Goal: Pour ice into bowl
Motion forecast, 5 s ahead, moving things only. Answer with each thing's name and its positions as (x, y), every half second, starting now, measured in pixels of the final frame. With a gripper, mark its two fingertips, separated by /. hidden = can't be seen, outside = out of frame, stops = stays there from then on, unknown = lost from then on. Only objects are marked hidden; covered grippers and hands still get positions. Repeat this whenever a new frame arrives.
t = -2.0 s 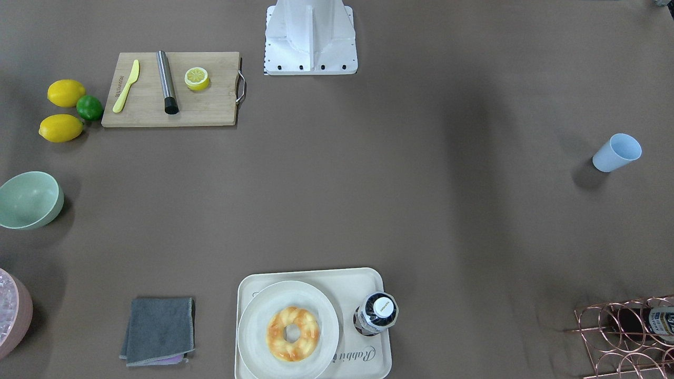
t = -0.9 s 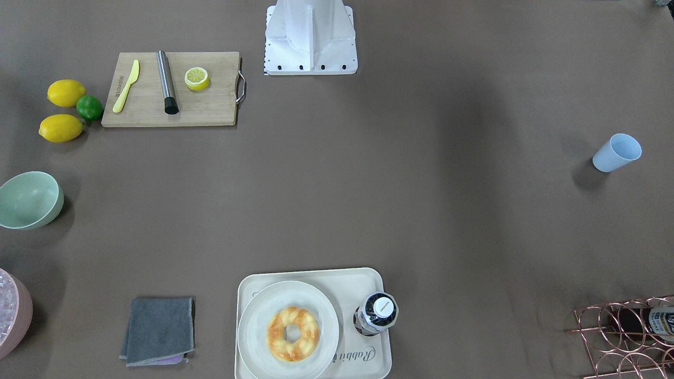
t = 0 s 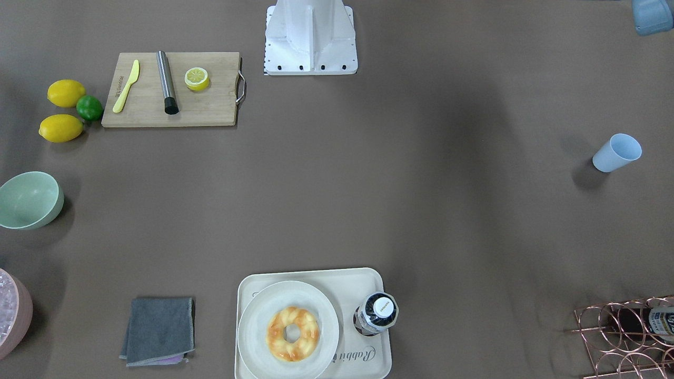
green bowl: (29, 200) (29, 200) (29, 200) (29, 200) (34, 199) (40, 199) (45, 198) (94, 196) (152, 193) (211, 189) (280, 181)
robot's left gripper: outside outside (657, 140)/(651, 175) (635, 132)/(634, 167) (623, 135)/(625, 170) (615, 131)/(620, 166) (602, 140)/(608, 173) (602, 143)/(609, 175) (604, 142)/(612, 174) (608, 138)/(617, 170) (614, 136)/(622, 166)
robot's right gripper: outside outside (4, 211)/outside (13, 208)/outside (20, 207)/outside (11, 207)/(9, 207) (19, 204)/(17, 205) (45, 194)/(43, 194) (101, 192)/(99, 192) (184, 191)/(181, 191) (260, 173)/(258, 173)

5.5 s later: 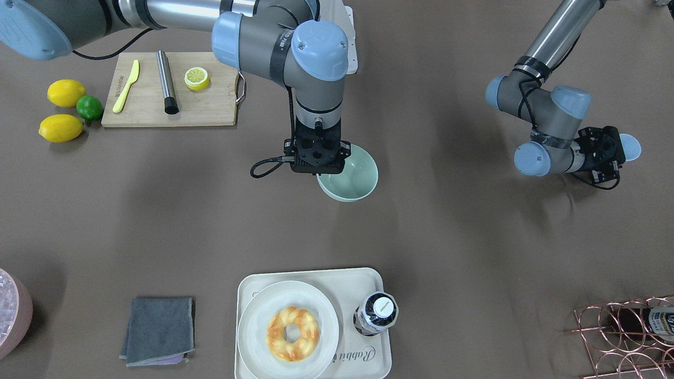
green bowl: (348, 173) (353, 175) (358, 177) stops
light blue cup: (616, 153) (608, 166) (600, 179) (588, 186) (567, 180) (527, 172) (465, 160) (402, 148) (366, 154) (337, 153) (330, 156)
robot's left gripper: (613, 142)/(619, 166) (608, 156)/(613, 181) (597, 169)/(599, 196) (585, 179)/(585, 207) (573, 176)/(571, 205) (517, 161)/(511, 189) (442, 141)/(433, 167) (392, 138)/(382, 162) (364, 154)/(356, 176) (333, 151)/(328, 171) (321, 148)/(318, 167)
robot's right gripper: (317, 172)/(315, 172) (334, 179)/(332, 179) (336, 179)/(334, 179) (338, 184)/(312, 184) (300, 196)/(263, 199) (187, 218)/(146, 226) (36, 221)/outside outside outside outside outside

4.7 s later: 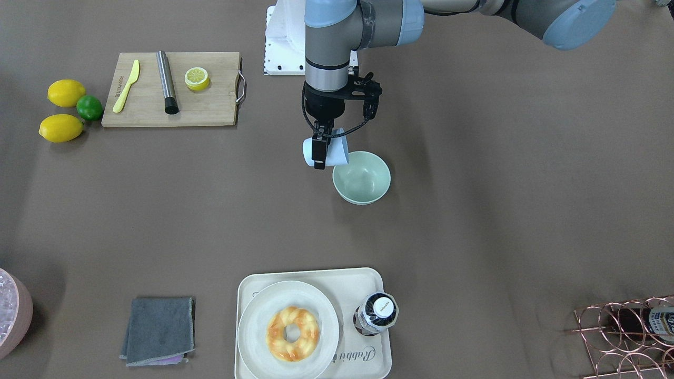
light blue cup: (325, 151) (333, 160) (341, 169) (340, 171) (333, 169) (332, 167) (345, 165) (377, 164) (443, 166) (508, 159) (568, 146)
robot's left gripper: (325, 148)/(320, 168) (321, 149)/(319, 168) (335, 166)/(336, 184) (330, 170)/(336, 189) (319, 171)/(330, 187) (319, 169)/(332, 182) (322, 169)/(334, 182) (359, 166)/(366, 182) (431, 169)/(438, 187) (501, 160)/(506, 181) (561, 140)/(562, 164)
robot's right gripper: outside outside outside outside outside outside outside outside outside outside (3, 223)/outside

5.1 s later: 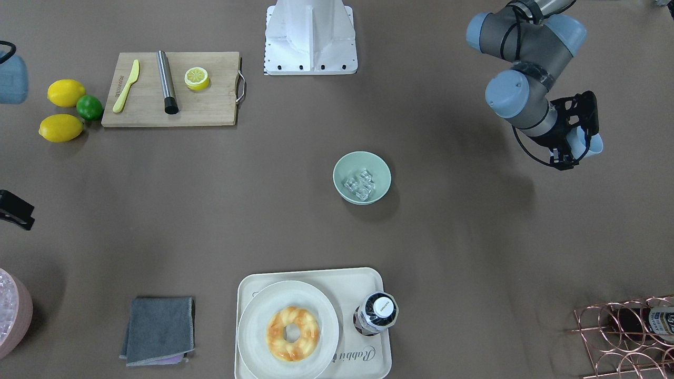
green bowl: (361, 178) (361, 178) (361, 178) (361, 178) (361, 178) (361, 178) (362, 178) (363, 179) (365, 180) (370, 178) (350, 192)
light blue cup: (579, 144) (604, 142) (625, 140) (622, 143) (618, 147) (614, 149) (611, 150) (609, 149) stops
clear ice cubes: (359, 184) (359, 184) (359, 184) (359, 184) (359, 184) (359, 184) (359, 185) (360, 186) (361, 187) (366, 183) (348, 197)
robot's left gripper: (571, 139)/(572, 164) (610, 131)/(611, 156) (622, 132)/(623, 157) (621, 134)/(621, 159) (617, 138)/(618, 163) (613, 137)/(611, 168) (610, 135)/(606, 168) (611, 127)/(604, 161) (617, 116)/(605, 152) outside/(655, 157) outside
robot's right gripper: (26, 223)/outside (150, 219)/(103, 212) (261, 193)/(219, 188) (331, 168)/(292, 165) (367, 172)/(329, 170) (359, 187)/(321, 185) (346, 194)/(310, 192) (342, 190)/(322, 189) (351, 183)/(327, 182) (347, 178)/(344, 178) (331, 195)/(329, 195)

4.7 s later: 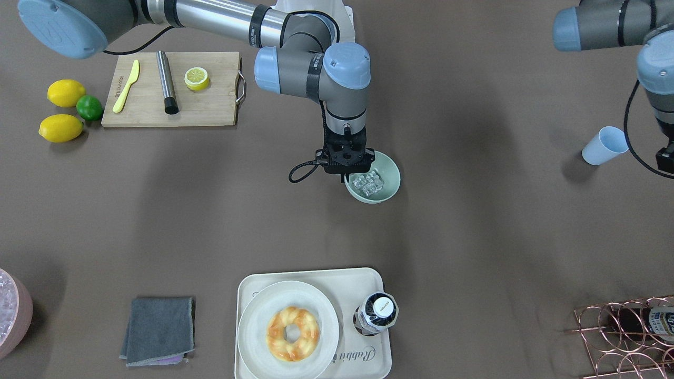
green bowl: (372, 177) (337, 200) (237, 212) hidden hidden hidden hidden hidden hidden (1, 209) (2, 210)
clear ice cubes: (368, 182) (336, 206) (246, 215) hidden hidden hidden hidden hidden hidden (4, 211) (6, 211)
robot's right gripper: (345, 180)/(343, 180) (316, 206)/(313, 206) (215, 222)/(212, 222) (70, 220)/(67, 221) outside outside outside outside outside outside outside

